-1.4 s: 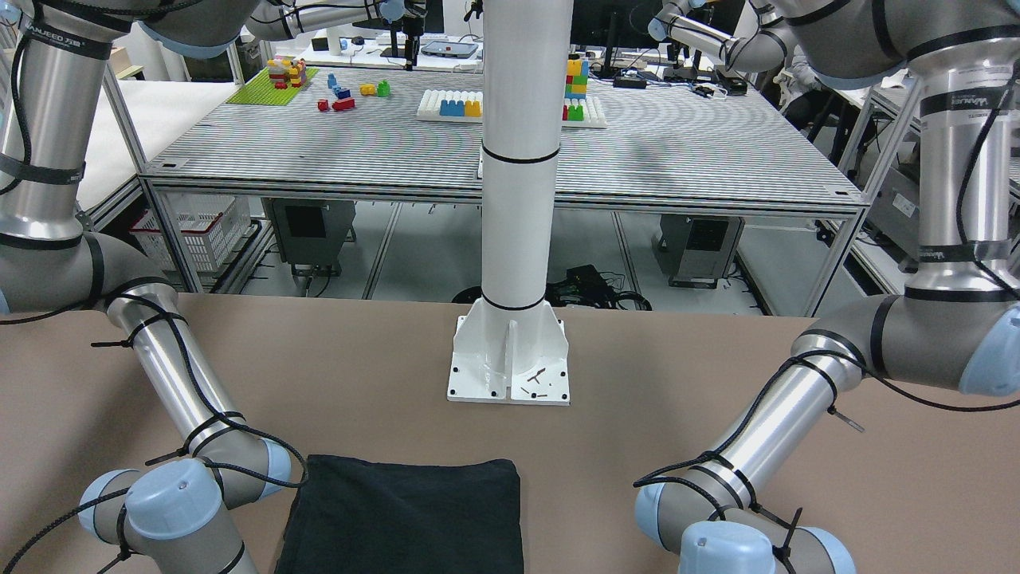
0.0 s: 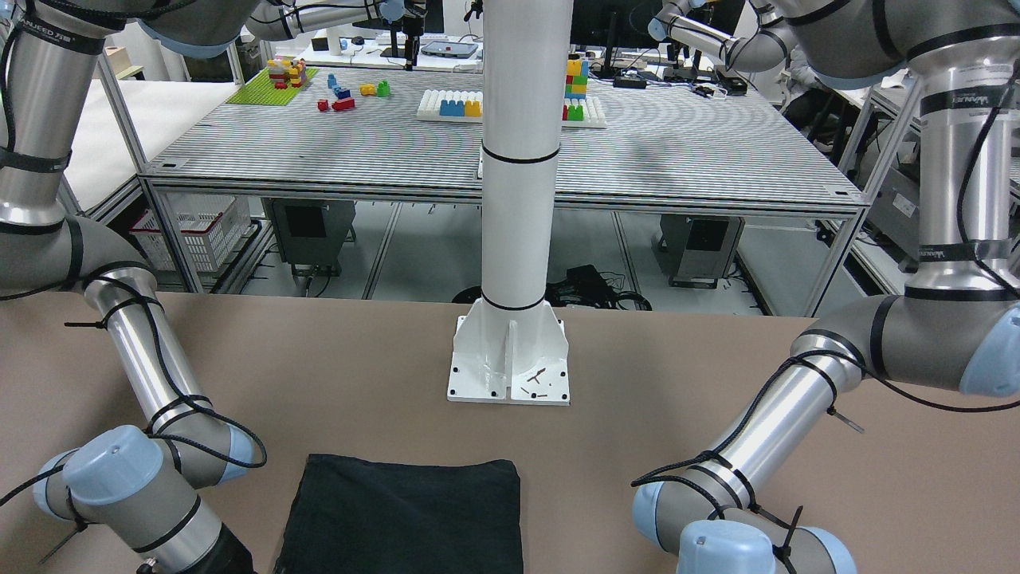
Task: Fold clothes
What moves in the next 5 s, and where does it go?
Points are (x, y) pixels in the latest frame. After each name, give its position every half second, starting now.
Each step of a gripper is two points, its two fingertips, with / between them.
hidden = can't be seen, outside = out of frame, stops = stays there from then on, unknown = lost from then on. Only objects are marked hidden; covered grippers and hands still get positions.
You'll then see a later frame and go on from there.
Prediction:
left gripper: outside outside outside (351, 513)/(327, 533) (355, 510)/(321, 528) (351, 524)/(312, 542) (341, 546)/(303, 565) (339, 546)/(302, 566) (338, 537)/(303, 558) (339, 497)/(302, 515) (343, 475)/(306, 493)

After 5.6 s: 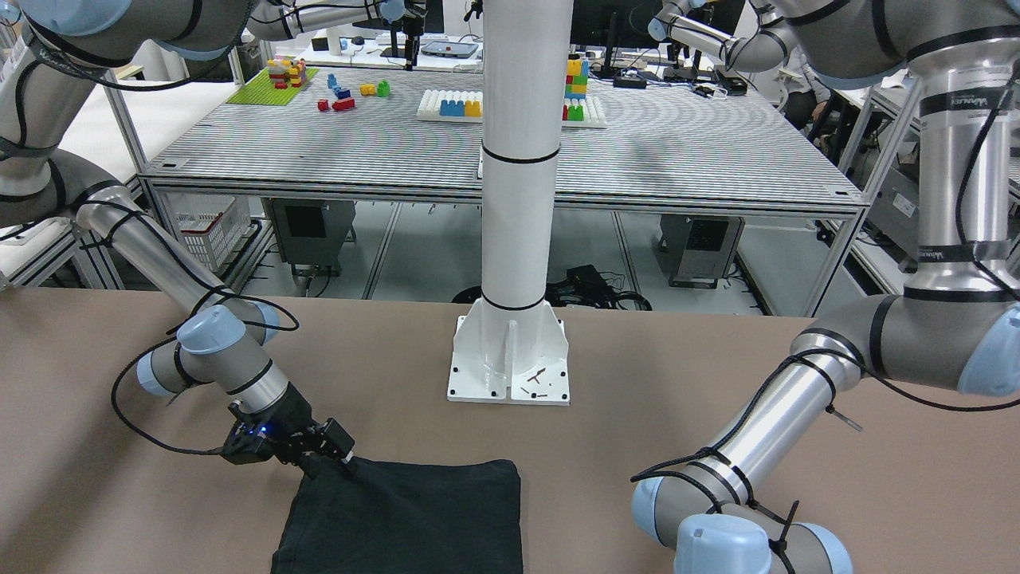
black garment: (403, 520) (403, 520) (412, 521) (422, 522) (427, 523) stops
left gripper: (349, 458)/(314, 477) (368, 462)/(338, 479) (376, 468)/(355, 481) (381, 474)/(369, 481) (383, 476)/(376, 481) (384, 475)/(378, 480) (387, 472)/(381, 477) (389, 470)/(382, 475) stops
right gripper: outside outside outside outside outside outside outside (528, 478)/(565, 500) (521, 476)/(554, 495) (513, 474)/(543, 489) (507, 464)/(533, 476)

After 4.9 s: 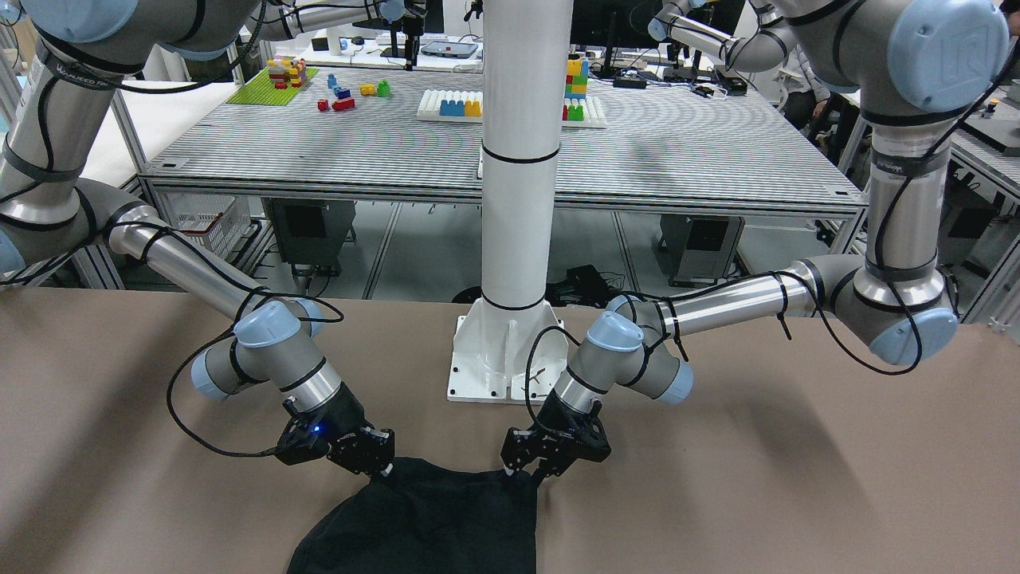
black garment: (430, 521) (428, 506) (426, 490) (425, 479) (433, 500) (441, 520) (430, 534) (418, 549) (409, 558) (403, 558) (398, 558)
left gripper: (389, 470)/(382, 475) (382, 440)/(375, 445) (374, 410)/(368, 415) (370, 389)/(363, 394) (382, 427)/(375, 432) (393, 465)/(387, 470) (383, 506)/(375, 509) (372, 547)/(362, 549) (365, 572)/(354, 572) outside outside
right gripper: (507, 472)/(534, 485) (508, 435)/(528, 445) (509, 397)/(522, 405) (512, 373)/(518, 378) (525, 429)/(532, 434) (539, 486)/(545, 491) outside outside outside outside outside

